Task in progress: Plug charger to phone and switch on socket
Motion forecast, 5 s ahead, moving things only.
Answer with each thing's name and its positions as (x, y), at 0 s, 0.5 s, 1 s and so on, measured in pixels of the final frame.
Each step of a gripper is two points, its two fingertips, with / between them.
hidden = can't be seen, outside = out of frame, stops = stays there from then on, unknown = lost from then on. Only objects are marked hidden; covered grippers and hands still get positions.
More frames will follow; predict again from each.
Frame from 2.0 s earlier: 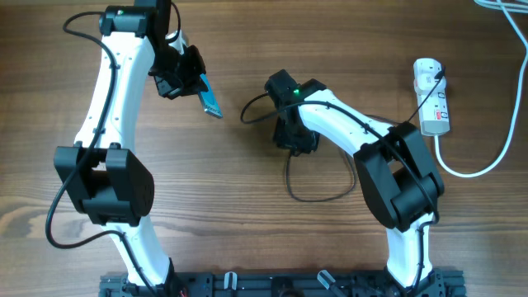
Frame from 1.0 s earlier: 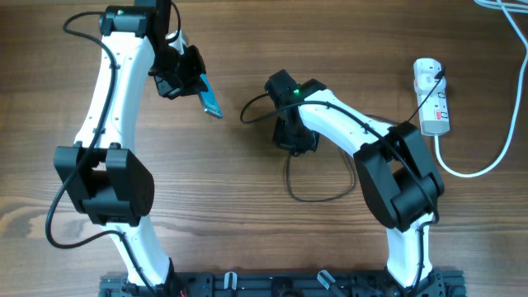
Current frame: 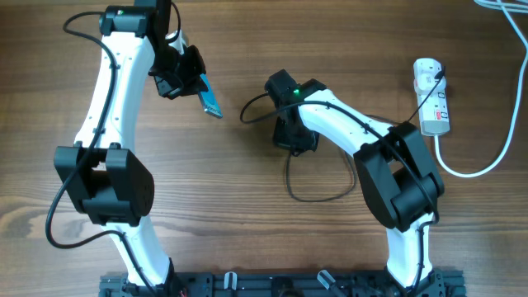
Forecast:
blue Galaxy phone: (208, 95) (222, 71) (245, 49) (252, 59) (257, 59) (257, 61) (257, 64) (261, 68) stops
black charger cable: (350, 148) (349, 152) (343, 153) (340, 149) (340, 149) (339, 148) (338, 146) (337, 144) (337, 141) stops
robot's left gripper: (204, 91)/(205, 91) (219, 65)/(219, 64) (248, 54)/(248, 54) (254, 65)/(255, 64) (258, 64)/(258, 64) (258, 66)/(258, 65) (258, 69)/(258, 69) (261, 73)/(262, 72) stops
robot's right gripper: (293, 148)/(293, 148) (289, 146)/(290, 146) (269, 161)/(269, 161) (264, 152)/(265, 152) (266, 152)/(266, 152) (264, 152)/(265, 152) (260, 147)/(261, 147) (263, 140)/(263, 140) (263, 133)/(263, 133) stops

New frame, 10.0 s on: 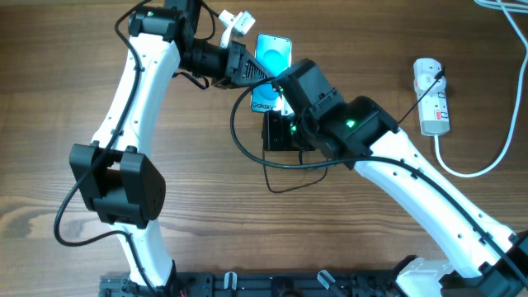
blue Galaxy phone: (271, 73) (271, 73) (269, 72) (268, 71) (266, 73) (265, 75) (266, 86) (270, 90) (272, 81) (265, 82) (268, 99)
robot's left gripper: (272, 79)/(272, 79) (271, 79)/(271, 79) (270, 79)/(270, 79) (268, 78)/(269, 78) (267, 77)/(267, 77) (267, 81)/(267, 80) (264, 91)/(264, 91) (271, 95)/(271, 95) (272, 88)/(272, 88) (258, 86)/(259, 86) (269, 101)/(270, 101)
robot's right gripper: (265, 133)/(266, 133) (264, 132)/(265, 132) (265, 130)/(265, 130) (263, 128)/(264, 128) (263, 127)/(263, 127) (268, 119)/(282, 118) (285, 127)/(327, 132) (315, 122)/(358, 132) stops

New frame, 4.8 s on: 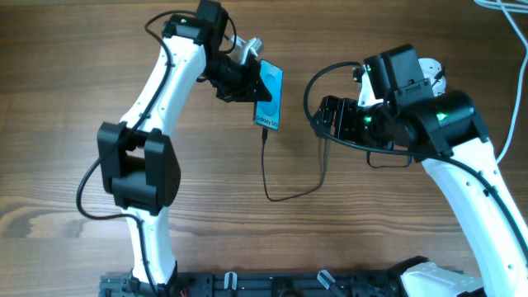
blue Galaxy phone: (268, 95) (268, 105) (265, 111) (263, 116) (262, 119) stops
robot's left gripper: (269, 99)/(269, 99) (269, 109)/(270, 109) (266, 112)/(267, 112) (263, 121)/(269, 119) (253, 124)/(265, 121) (239, 129)/(271, 124) (199, 95)/(240, 89) (181, 84)/(224, 75) stops
robot's right gripper: (313, 122)/(356, 131) (314, 123)/(356, 132) (314, 123)/(356, 132) (314, 123)/(356, 132) (314, 124)/(356, 134) (313, 128)/(355, 137) (319, 121)/(361, 132) (404, 84)/(440, 110) (441, 78)/(474, 110) (438, 86)/(467, 119) (462, 77)/(494, 110)

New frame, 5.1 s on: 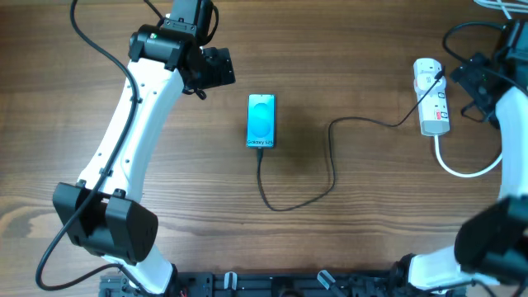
robot's right gripper: (467, 77)/(499, 110) (468, 81)/(501, 108) (458, 87)/(492, 109) (448, 91)/(482, 111) (451, 91)/(483, 112) (446, 93)/(477, 114) (444, 93)/(475, 114) (442, 94)/(472, 115) (438, 98)/(468, 119) (454, 94)/(488, 119) (445, 87)/(488, 109)

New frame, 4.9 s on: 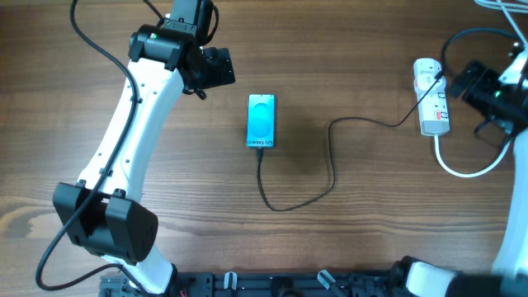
robot's right gripper: (454, 82)/(495, 106) (428, 121)/(468, 146) (404, 145)/(437, 174) (398, 146)/(432, 173) (386, 123)/(423, 138) (376, 136)/(418, 133) (381, 145)/(428, 136) (383, 148)/(431, 140) (380, 150)/(428, 141) (386, 147)/(436, 140) (386, 146)/(436, 140)

